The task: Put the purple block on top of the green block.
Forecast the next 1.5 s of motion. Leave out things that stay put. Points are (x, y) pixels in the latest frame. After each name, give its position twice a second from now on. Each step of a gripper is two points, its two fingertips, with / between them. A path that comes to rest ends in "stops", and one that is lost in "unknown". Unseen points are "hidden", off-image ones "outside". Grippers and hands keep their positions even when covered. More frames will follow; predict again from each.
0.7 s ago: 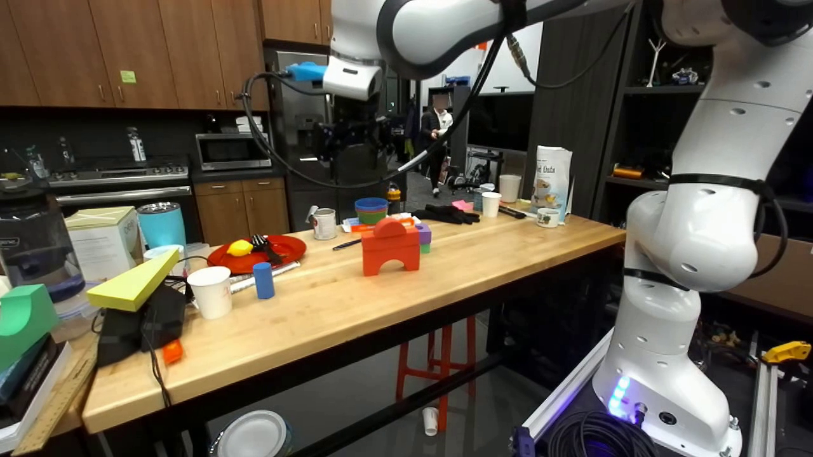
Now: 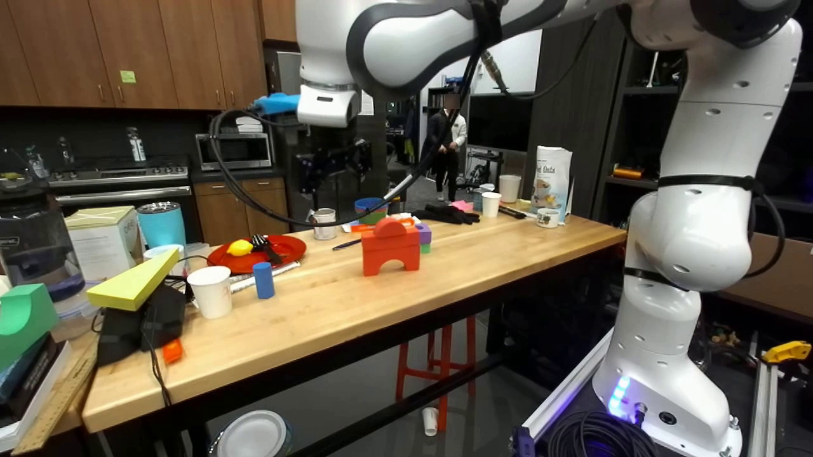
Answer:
gripper: (316, 209)/(355, 195) (294, 231)/(331, 205) (272, 251)/(303, 213) (257, 253)/(284, 209)

